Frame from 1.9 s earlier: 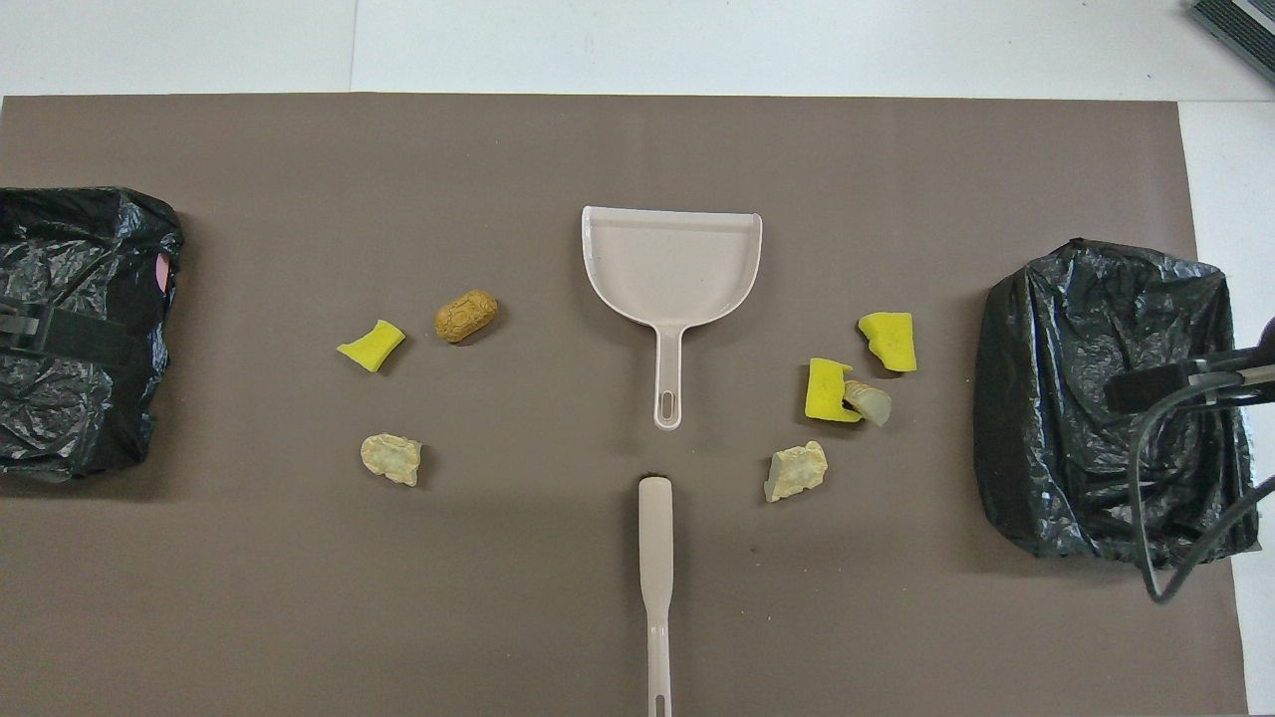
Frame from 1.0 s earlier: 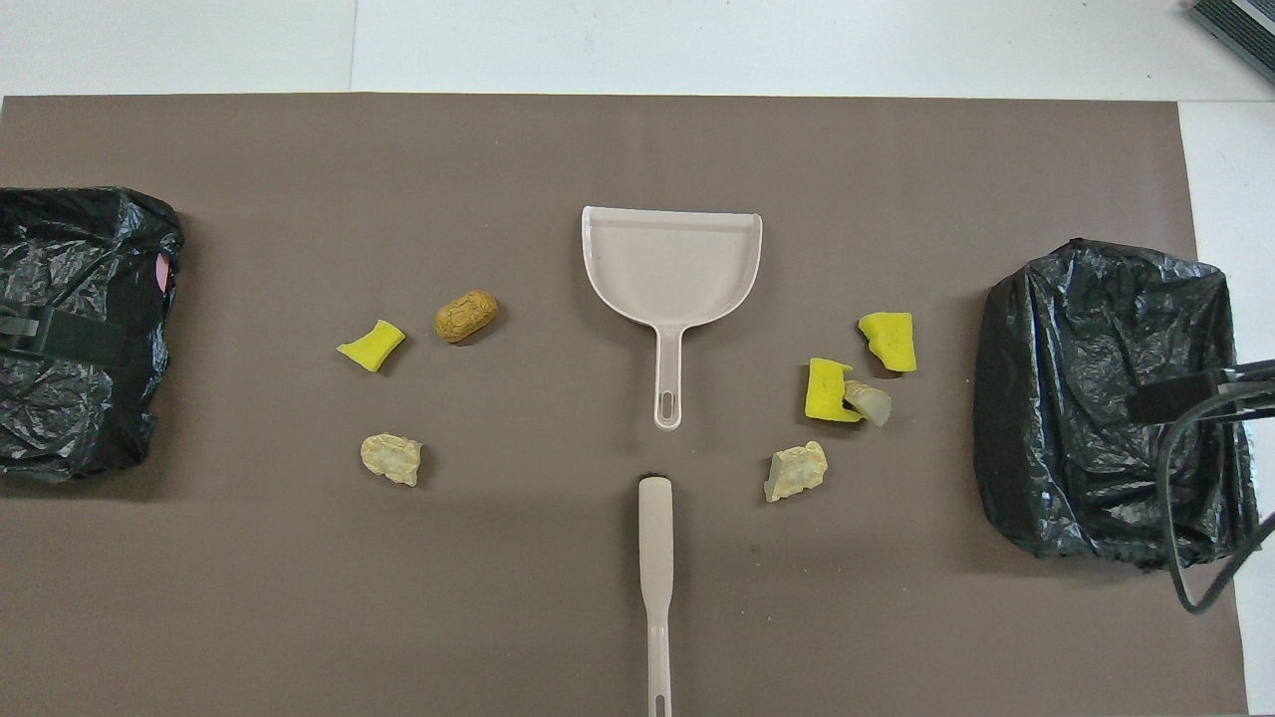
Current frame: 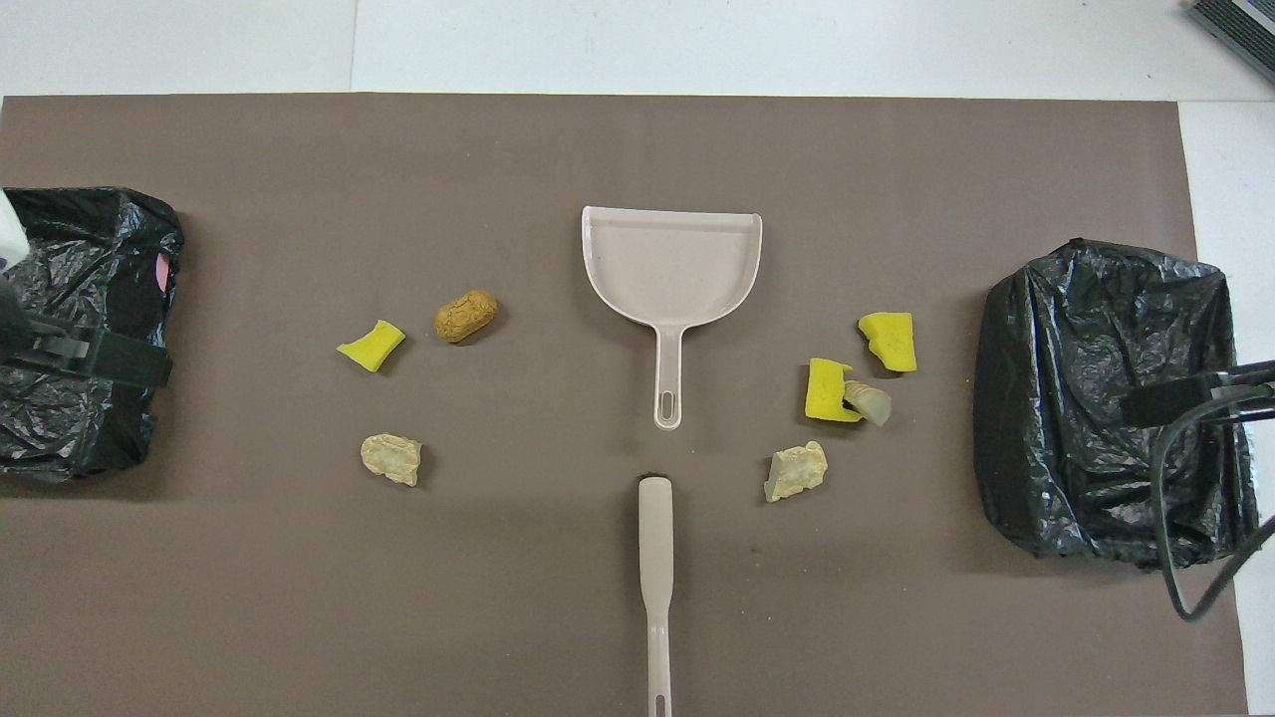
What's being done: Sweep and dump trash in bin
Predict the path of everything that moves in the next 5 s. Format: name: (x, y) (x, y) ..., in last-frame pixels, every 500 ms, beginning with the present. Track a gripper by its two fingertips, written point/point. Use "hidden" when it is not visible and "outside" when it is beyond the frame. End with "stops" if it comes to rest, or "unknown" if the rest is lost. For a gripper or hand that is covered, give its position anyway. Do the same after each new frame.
beige hand brush: (655, 596) (655, 596) (655, 596) (655, 596) (655, 596) (655, 596) (655, 596) (655, 596) (659, 597) (638, 590) (545, 536)
robot's left gripper: (160, 372)/(42, 351) (291, 439)/(182, 412) (464, 500)/(368, 475) (561, 549)/(470, 528) (642, 601)/(559, 586) (693, 635)/(613, 623) (693, 659)/(616, 645) (686, 660)/(621, 650) (664, 656)/(642, 653) (644, 648)/(622, 645) (540, 586)/(518, 582)
robot's right gripper: (1244, 395)/(1131, 409) (1245, 395)/(1131, 409) (1245, 395)/(1131, 409) (1245, 395)/(1131, 409) (1245, 395)/(1131, 409) (1245, 395)/(1131, 409) (1248, 399)/(1135, 412) (1198, 396)/(1089, 407) (997, 369)/(901, 365) (824, 339)/(742, 327) (738, 351)/(662, 339)

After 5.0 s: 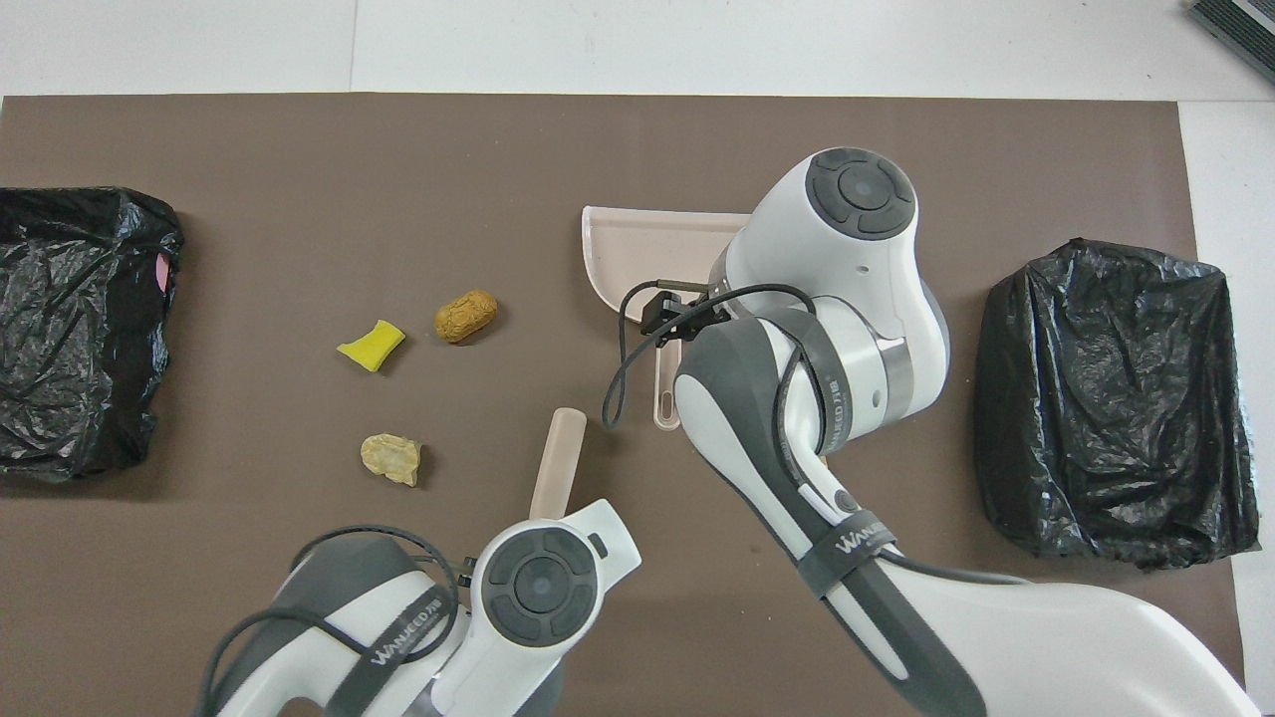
beige dustpan: (671, 291) (671, 291) (671, 291) (673, 292) (675, 270) (677, 324) (670, 379) (636, 411) (608, 426) (605, 436) (604, 441)
beige hand brush: (544, 536) (442, 477) (349, 386) (325, 307) (399, 274) (425, 269) (422, 291) (404, 327) (366, 345) (303, 355) (274, 390)
brown oval nugget: (466, 315) (466, 315) (466, 315) (466, 315) (466, 315) (466, 315) (461, 332) (451, 364) (443, 380) stops
robot's left gripper: (539, 586)/(517, 581) (434, 538)/(410, 534) (344, 436)/(321, 430) (296, 360)/(275, 348) (360, 316)/(344, 300) (384, 295)/(376, 276) (374, 299)/(372, 278) (351, 341)/(351, 320) (299, 365)/(293, 344) (249, 398)/(232, 383) (259, 436)/(237, 430)
robot's right gripper: (737, 351)/(661, 339) (708, 392)/(636, 384) (706, 389)/(640, 382) (682, 393)/(658, 391) (721, 381)/(695, 386) (781, 408)/(760, 426) (814, 413)/(805, 438) (757, 446)/(748, 471) (722, 468)/(712, 493) stops

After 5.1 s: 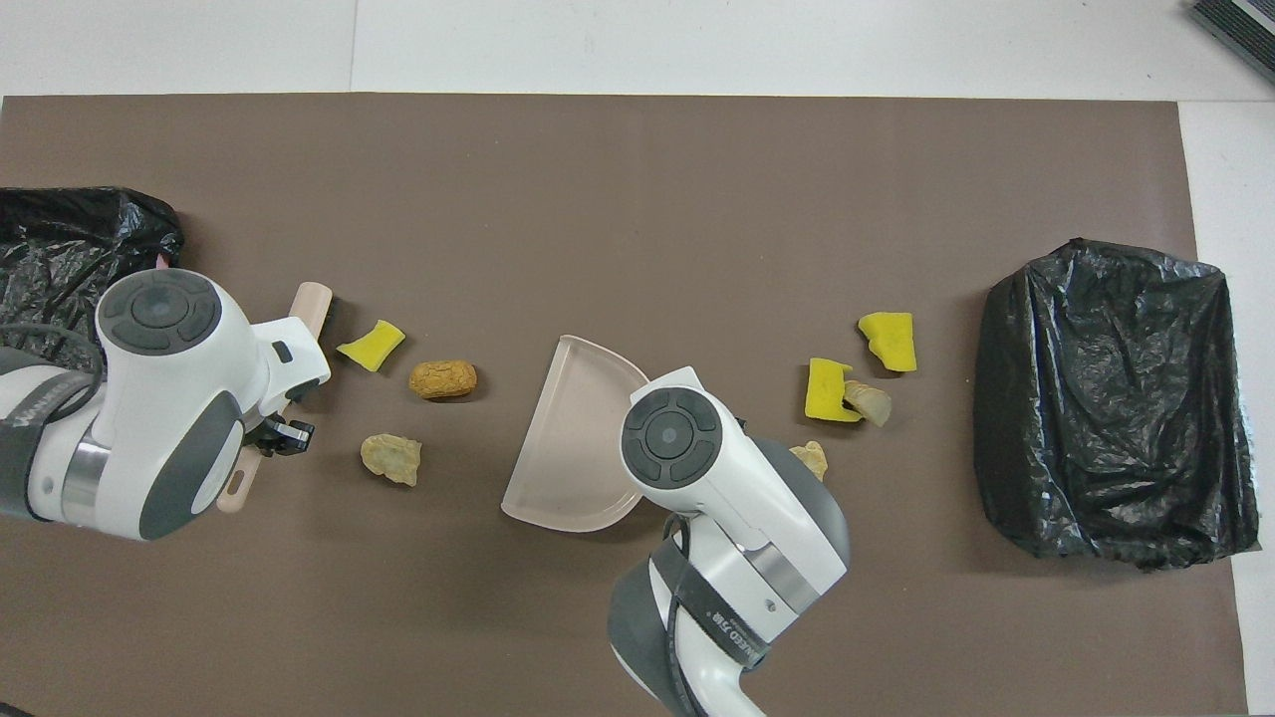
beige hand brush: (275, 396) (292, 454) (347, 470) (416, 471) (480, 484) (525, 492) (524, 483) (477, 435) (408, 372) (401, 350) (427, 383)
yellow sponge scrap: (371, 347) (371, 346) (376, 344) (437, 325) (474, 319) (474, 321) (474, 321) (474, 321) (474, 321) (475, 321) (496, 339)
brown oval nugget: (442, 378) (442, 378) (445, 378) (486, 378) (529, 378) (571, 371) (586, 369) stops
pale cream food chunk: (391, 458) (391, 458) (396, 458) (462, 465) (540, 482) (569, 486) (561, 482) (556, 484) (550, 480) stops
robot's left gripper: (269, 446)/(246, 441) (297, 501)/(273, 501) (363, 512)/(341, 516) (428, 505)/(406, 507) (492, 529)/(471, 529) (534, 541)/(513, 540) (530, 538)/(508, 535) (474, 489)/(453, 485) (398, 424)/(378, 419) (391, 397)/(372, 392) (412, 430)/(393, 423)

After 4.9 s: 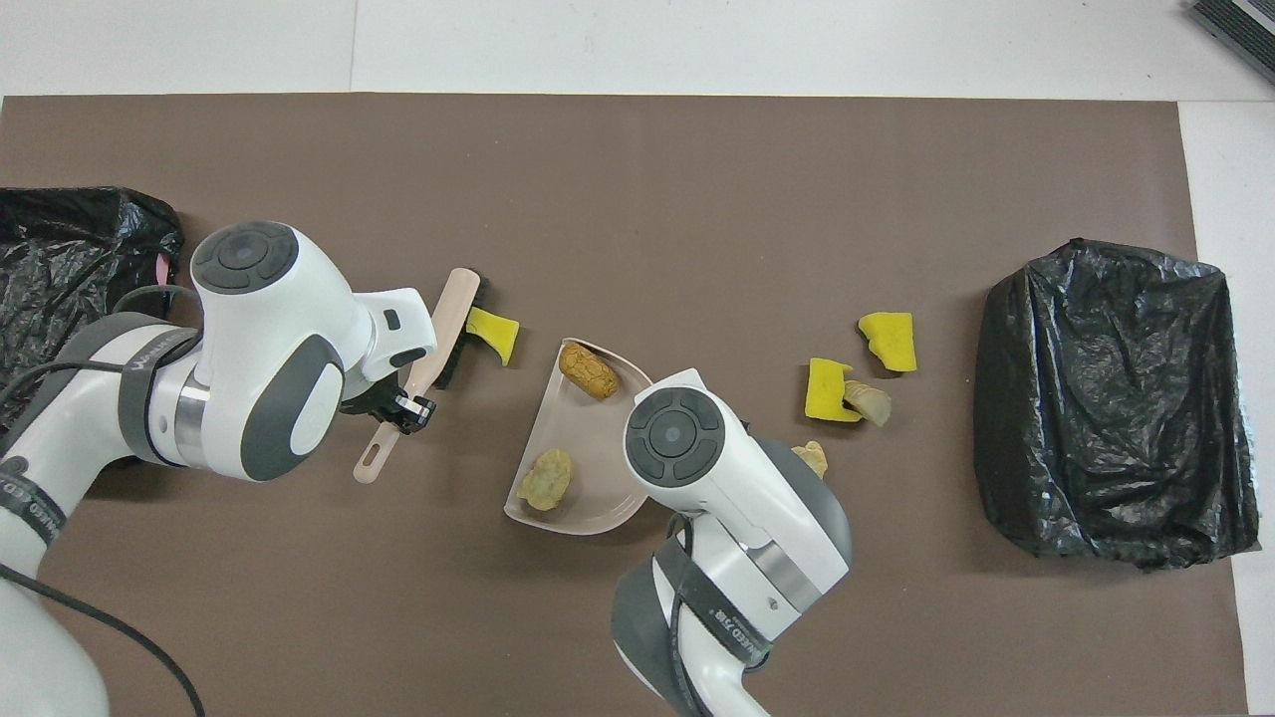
beige dustpan: (604, 442) (604, 442) (604, 442) (604, 442) (612, 436) (642, 413) (704, 385) (818, 363) (1059, 379) (1227, 410) (1267, 416)
beige hand brush: (420, 374) (467, 433) (491, 461) (500, 479) (478, 490) (464, 512) (473, 543) (521, 602) (570, 678) (586, 693) (588, 695)
yellow sponge scrap: (490, 333) (532, 375) (571, 403) (586, 474) (592, 468) (618, 445) (676, 418) (786, 399) (1020, 419) (1197, 442) (1241, 444)
brown oval nugget: (588, 368) (591, 370) (618, 390) (620, 468) (627, 462) (655, 440) (715, 416) (828, 397) (1062, 419) (1244, 442) (1273, 436)
pale cream food chunk: (546, 478) (546, 478) (546, 478) (546, 480) (552, 474) (577, 449) (631, 422) (737, 403) (972, 423) (1143, 454) (1187, 464)
robot's left gripper: (407, 422)/(389, 414) (453, 483)/(434, 475) (478, 510)/(459, 501) (487, 528)/(469, 519) (460, 541)/(439, 534) (455, 560)/(431, 559) (482, 595)/(458, 595) (532, 662)/(508, 661) outside outside outside
robot's right gripper: (728, 476)/(720, 500) (728, 476)/(720, 500) (728, 476)/(720, 500) (728, 476)/(720, 500) (729, 475)/(721, 499) (759, 452)/(749, 476) (836, 429)/(826, 454) (974, 411)/(964, 438) (1206, 427)/(1204, 456) outside outside

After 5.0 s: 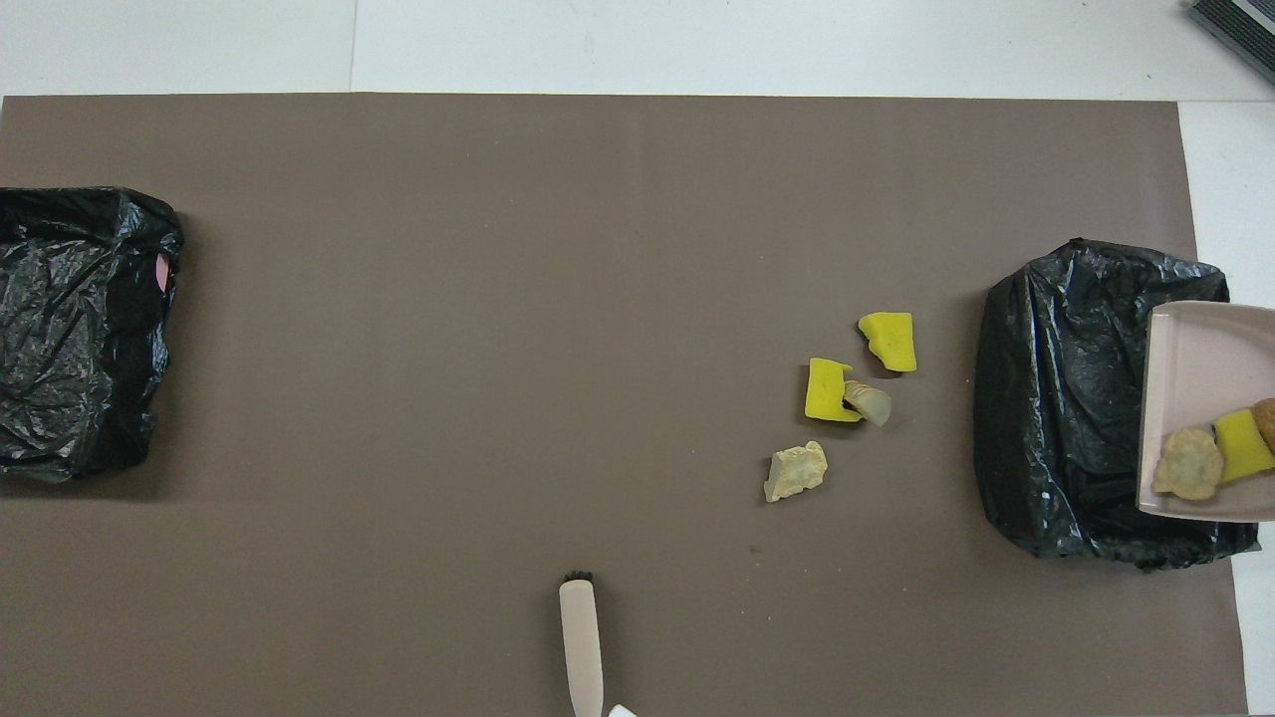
beige dustpan: (1267, 416) (1264, 400) (1269, 390) (1270, 378) (1216, 338) (1068, 284) (929, 265) (789, 262) (653, 273) (566, 294) (560, 301)
yellow sponge scrap: (1241, 444) (1158, 442) (1143, 450) (1151, 449) (1157, 446) hidden hidden (1157, 446) stops
brown oval nugget: (1273, 436) (1187, 416) (1122, 406) (1111, 404) (1114, 404) hidden hidden hidden (1114, 404) stops
pale cream food chunk: (1187, 464) (1111, 451) (1094, 451) (1094, 452) (1094, 452) hidden hidden (1094, 452) stops
robot's left gripper: outside outside outside (598, 665)/(519, 658) (522, 527)/(437, 522) (406, 403)/(310, 398) (259, 359)/(151, 354) (171, 365)/(50, 349) (110, 350)/outside (71, 348)/outside (54, 348)/outside
robot's right gripper: outside outside outside outside outside (1213, 394)/(1180, 416) (1004, 404)/(970, 412) (816, 383)/(785, 384) (678, 390)/(649, 390) (579, 404)/(553, 404) (574, 406)/(548, 406)

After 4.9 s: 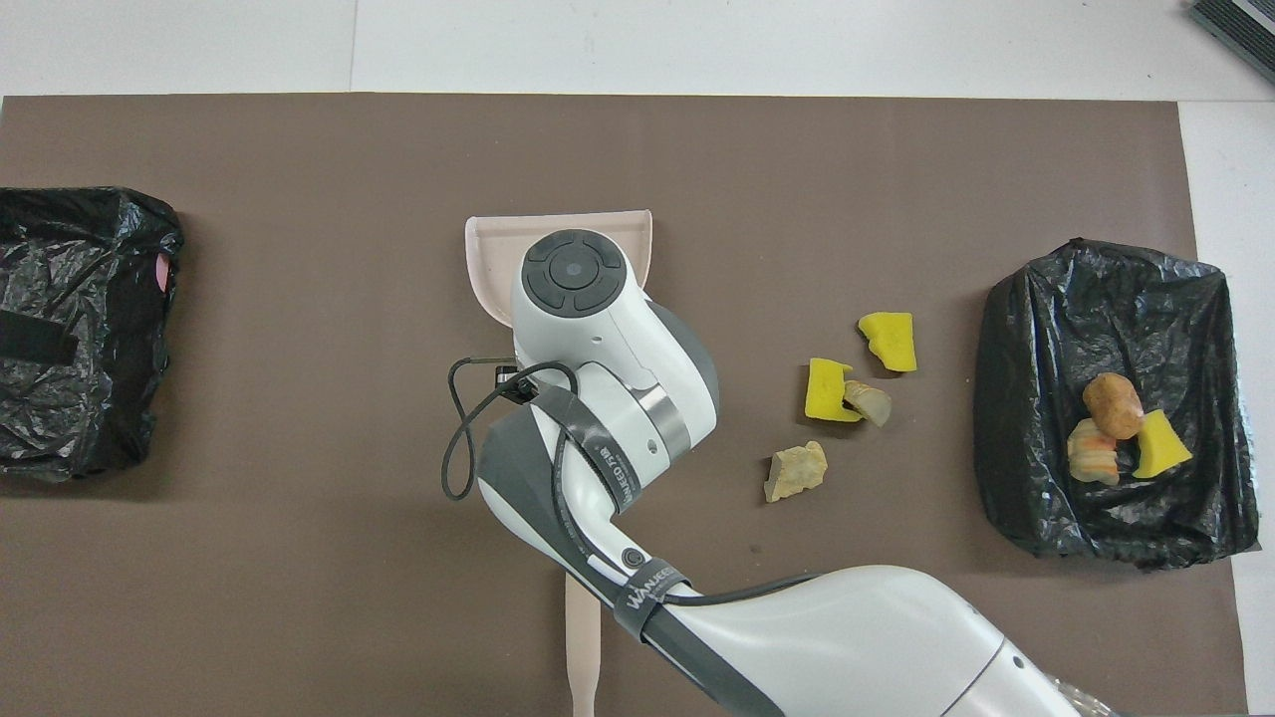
beige hand brush: (584, 671) (584, 671) (584, 671) (584, 671) (584, 671) (584, 671) (584, 671) (584, 671) (587, 669) (595, 668) (632, 658)
robot's left gripper: (58, 348)/outside (53, 348)/outside (47, 348)/outside (31, 349)/outside (75, 335)/outside (265, 281)/(159, 271) (415, 286)/(323, 281) (520, 332)/(438, 325) (566, 352)/(490, 348) (586, 363)/(512, 359) (587, 366)/(521, 362)
robot's right gripper: (573, 402)/(547, 402) (576, 414)/(548, 414) (616, 416)/(536, 416) (664, 475)/(571, 478) (672, 611)/(579, 616) (659, 708)/(572, 709) outside outside outside outside outside

